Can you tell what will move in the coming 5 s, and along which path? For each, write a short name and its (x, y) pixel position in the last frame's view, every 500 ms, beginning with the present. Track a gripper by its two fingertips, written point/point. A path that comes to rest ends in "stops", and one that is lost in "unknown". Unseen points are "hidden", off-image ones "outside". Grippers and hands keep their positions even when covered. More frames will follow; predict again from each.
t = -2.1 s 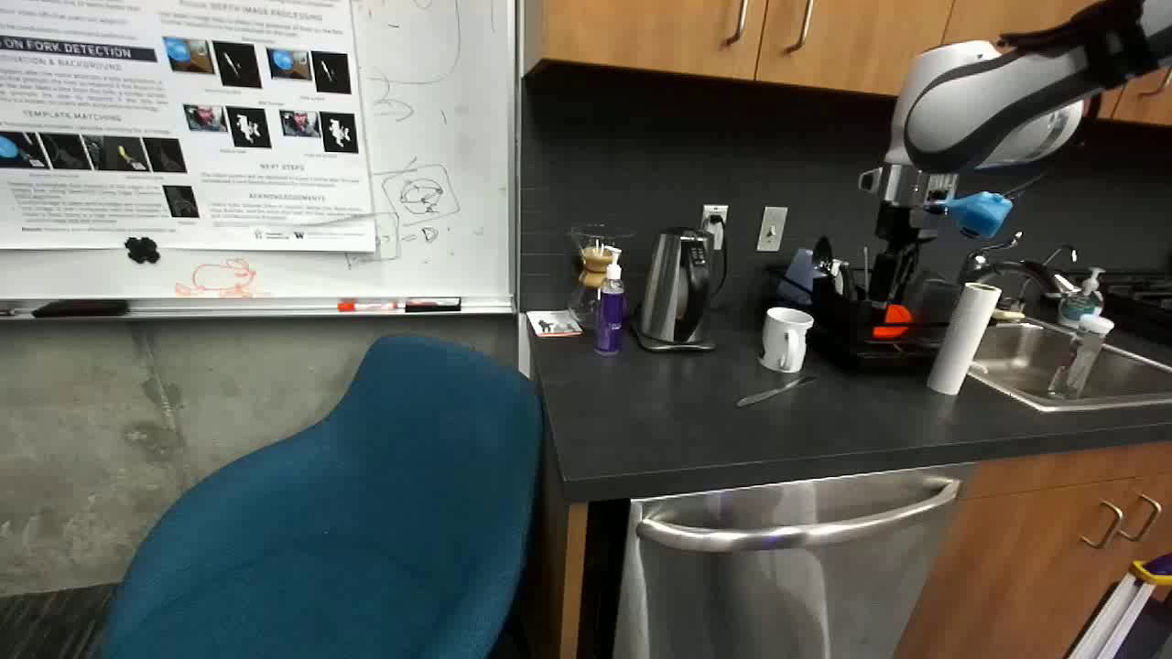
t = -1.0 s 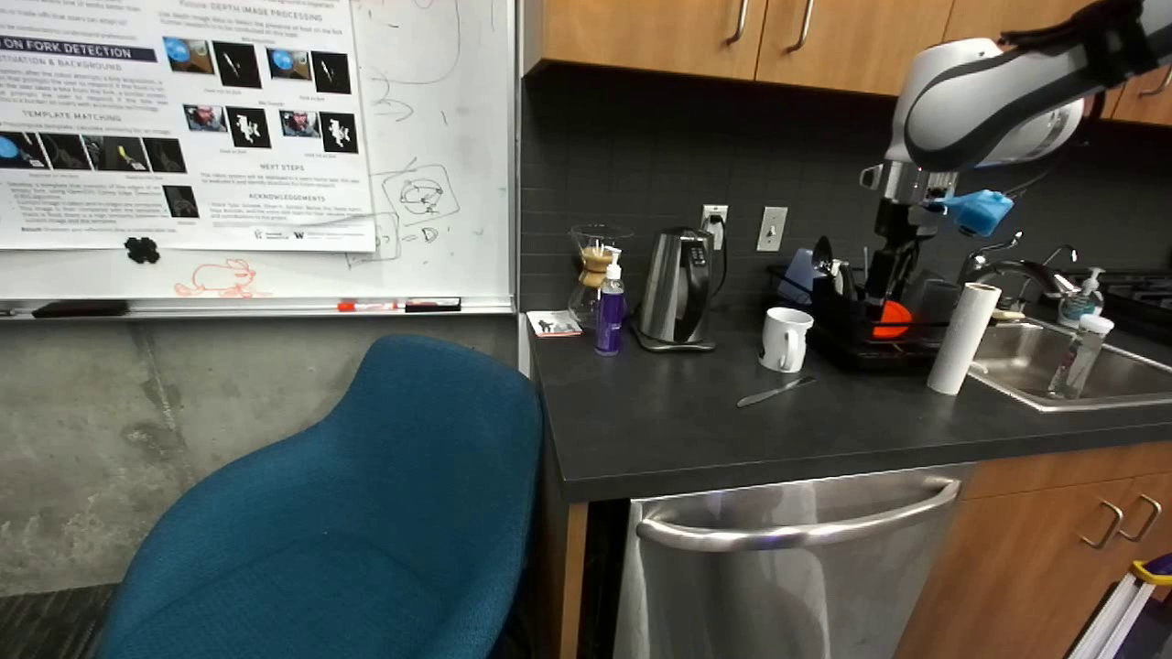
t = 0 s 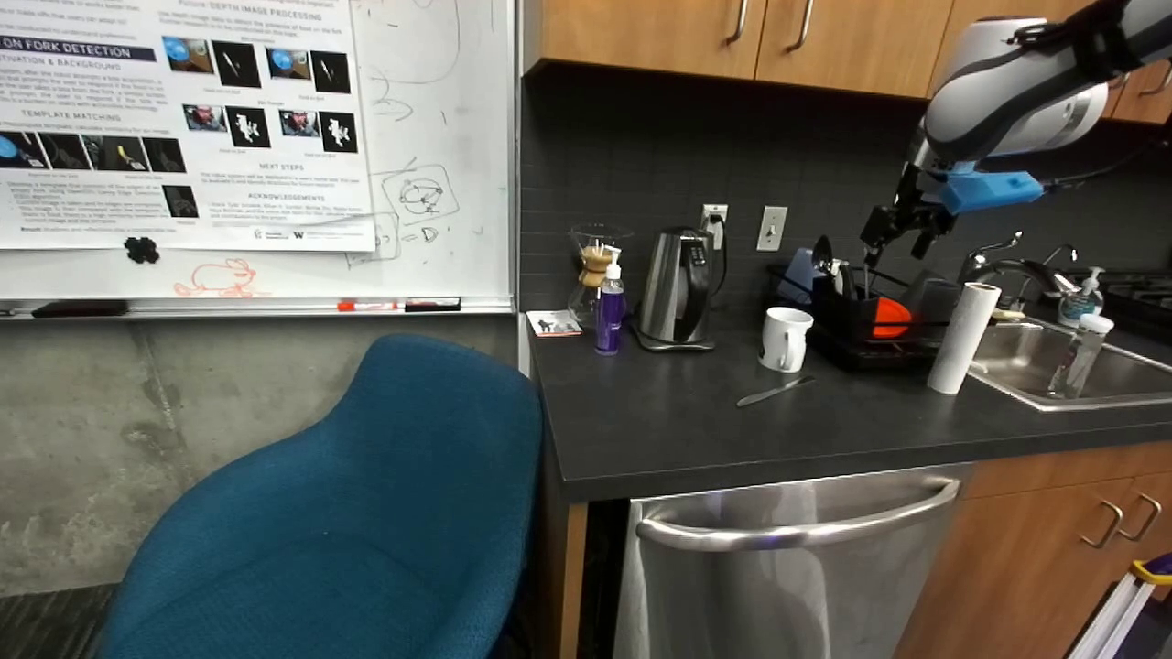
gripper: (913, 259)/(871, 267) (917, 250)/(867, 255) (912, 251)/(860, 256) (915, 247)/(864, 254) (916, 256)/(865, 263) (902, 244)/(852, 251) (904, 243)/(854, 250) (897, 254)/(862, 259) (883, 261)/(877, 262) (879, 271)/(864, 273) (890, 268)/(849, 271)

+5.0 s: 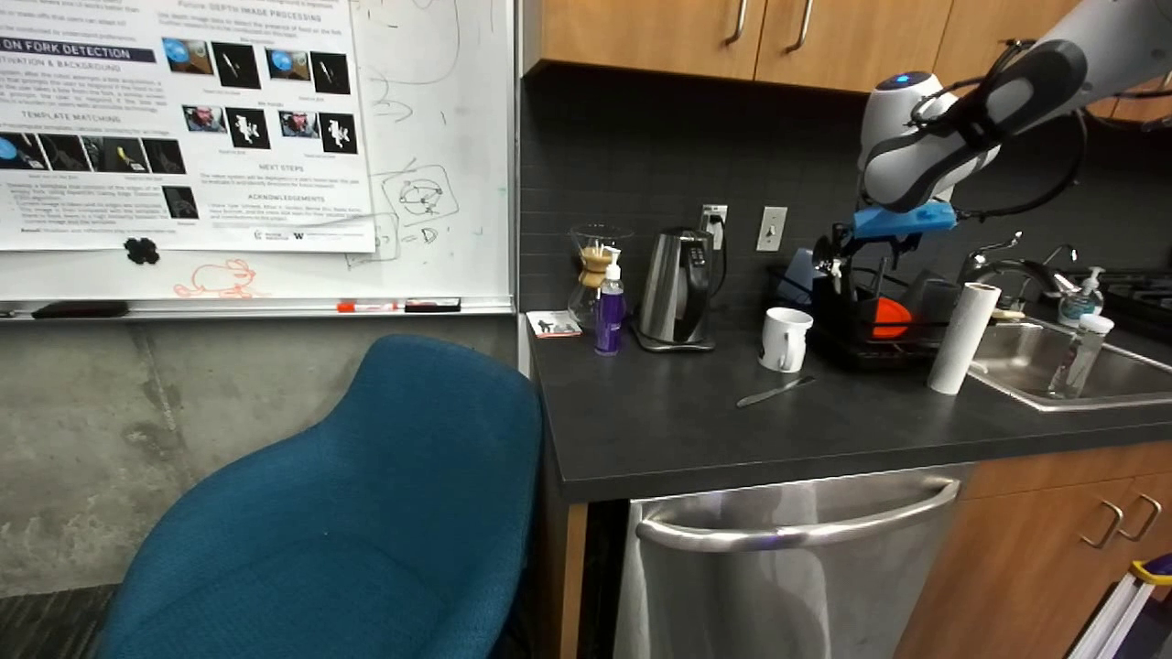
blue-gray utensil: (875, 293) (875, 292) (875, 291) (875, 280) (875, 267) (875, 253) (859, 257) (841, 263) (825, 281) (817, 292) (814, 285)
gripper: (890, 268)/(849, 271) (894, 271)/(844, 274) (884, 274)/(854, 275) (872, 273)/(868, 273) (880, 254)/(877, 254) (884, 225)/(881, 225) (875, 216)/(872, 216) (850, 230)/(847, 230) (835, 250)/(832, 251) (828, 261)/(825, 261) (825, 255)/(823, 256)

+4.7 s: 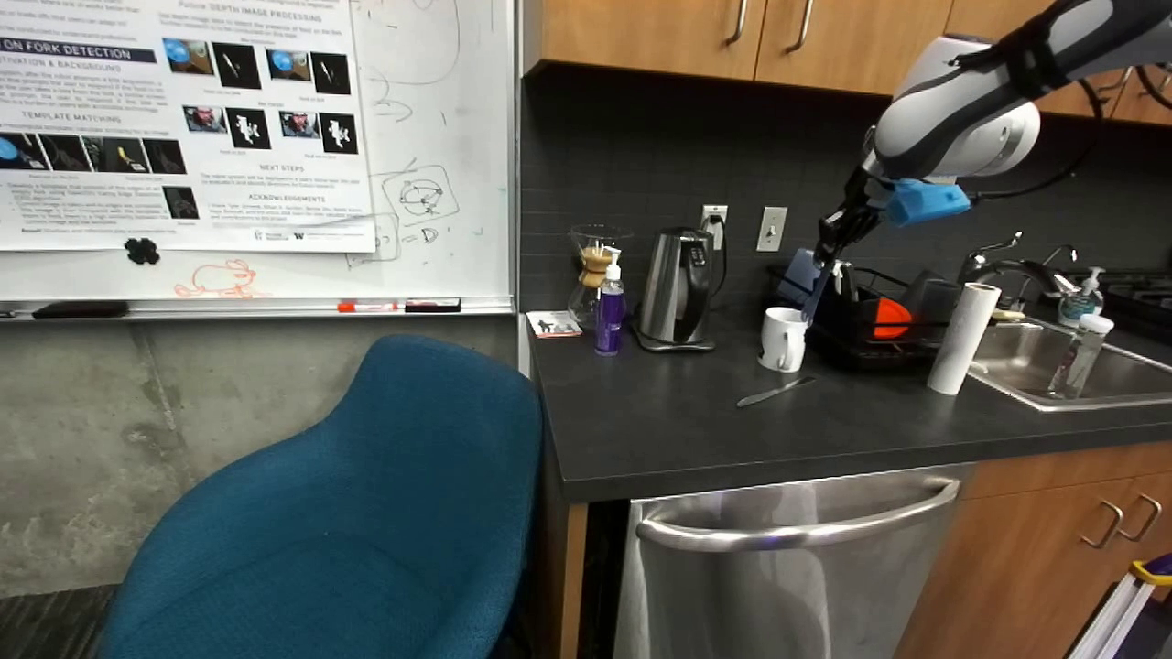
blue-gray utensil: (817, 293) (813, 281) (810, 285) (806, 291) (801, 305) (797, 319) (793, 331) stops
gripper: (826, 261)/(824, 261) (825, 251)/(822, 252) (818, 253)/(816, 254) (812, 267)/(810, 268) (818, 267)/(803, 271) (831, 266)/(805, 273) (857, 277)/(834, 285) (863, 304)/(829, 308) (873, 333)/(822, 329) (877, 349)/(821, 337) (875, 358)/(820, 341)

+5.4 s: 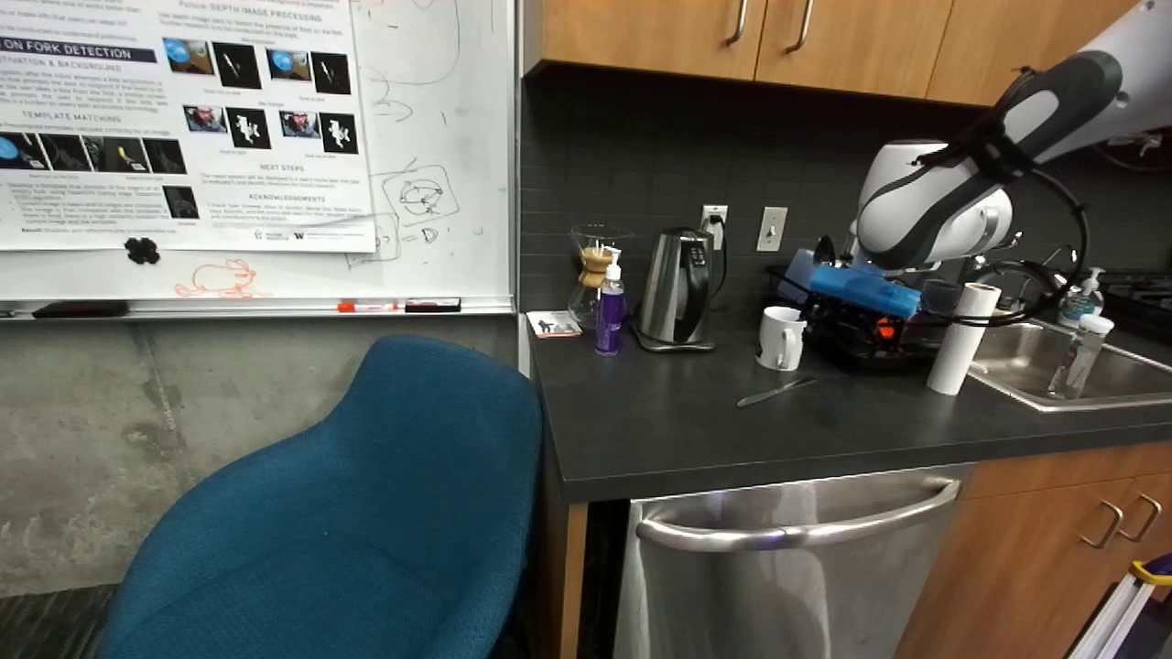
gripper: (865, 365)/(813, 346) (860, 366)/(811, 347) (851, 375)/(805, 356) (837, 378)/(792, 360) (837, 377)/(792, 358) (838, 379)/(793, 359) (842, 381)/(797, 360) (849, 389)/(802, 370) (849, 385)/(801, 366) (850, 388)/(803, 371) (850, 395)/(803, 378)

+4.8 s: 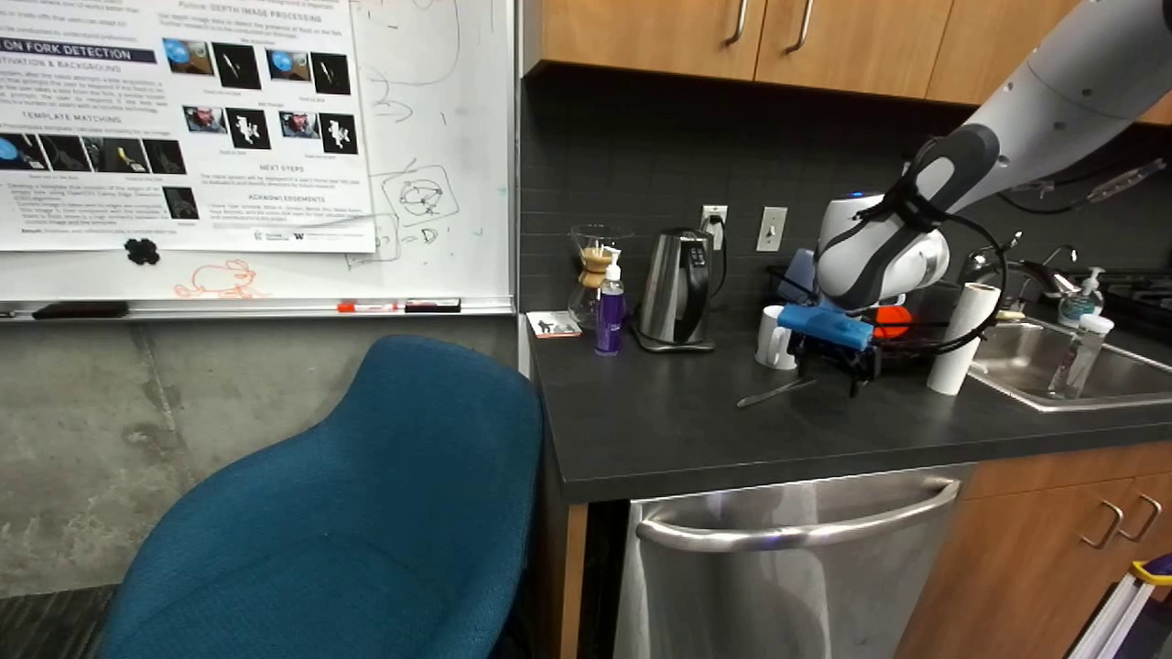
metal table knife: (775, 392) (775, 392) (775, 392) (775, 392) (775, 392) (774, 392) (779, 394) (790, 397) (795, 386) (801, 367) (805, 351)
gripper: (851, 395)/(804, 378) (848, 391)/(802, 374) (849, 391)/(804, 375) (845, 392)/(799, 376) (844, 394)/(798, 379) (829, 388)/(802, 379) (820, 385)/(810, 382) (817, 381)/(808, 378) (817, 371)/(807, 367) (819, 351)/(808, 347) (824, 323)/(814, 319)

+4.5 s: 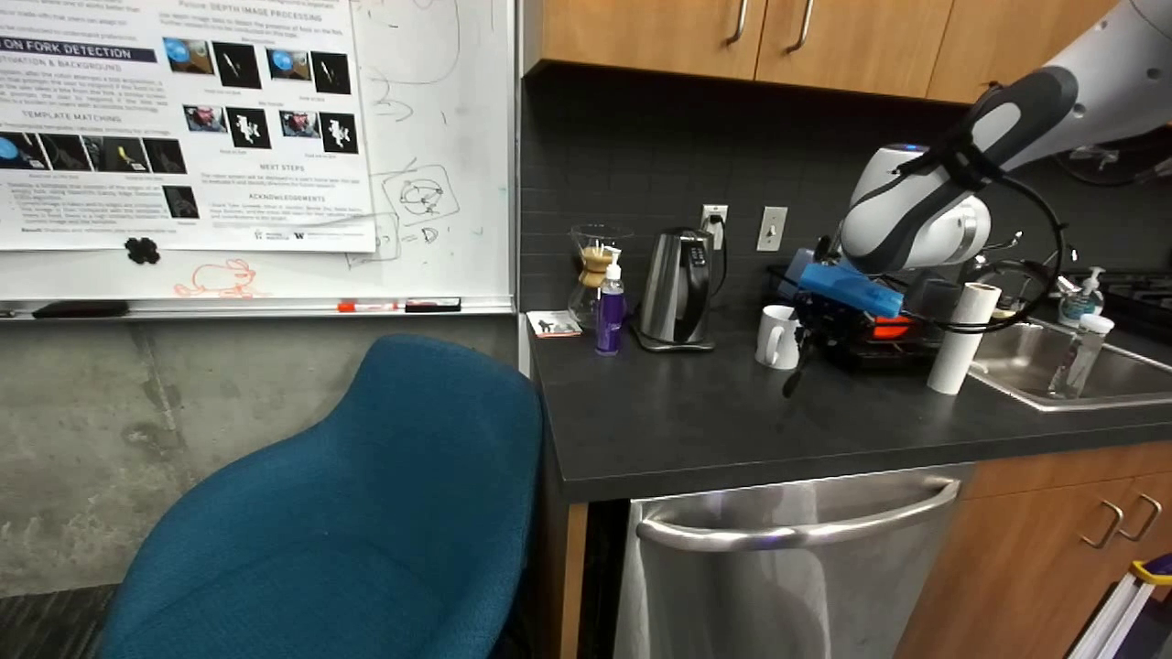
metal table knife: (800, 368) (805, 352) (810, 336) (813, 320) (813, 302) (813, 284) (818, 273) (819, 275) (817, 281) stops
gripper: (819, 353)/(809, 349) (823, 325)/(813, 321) (831, 299)/(821, 296) (826, 280)/(815, 277) (831, 255)/(821, 251) (841, 242)/(831, 238) (855, 221)/(845, 217) (864, 216)/(854, 212) (865, 219)/(855, 216) (869, 218)/(859, 214) (871, 211)/(861, 207)

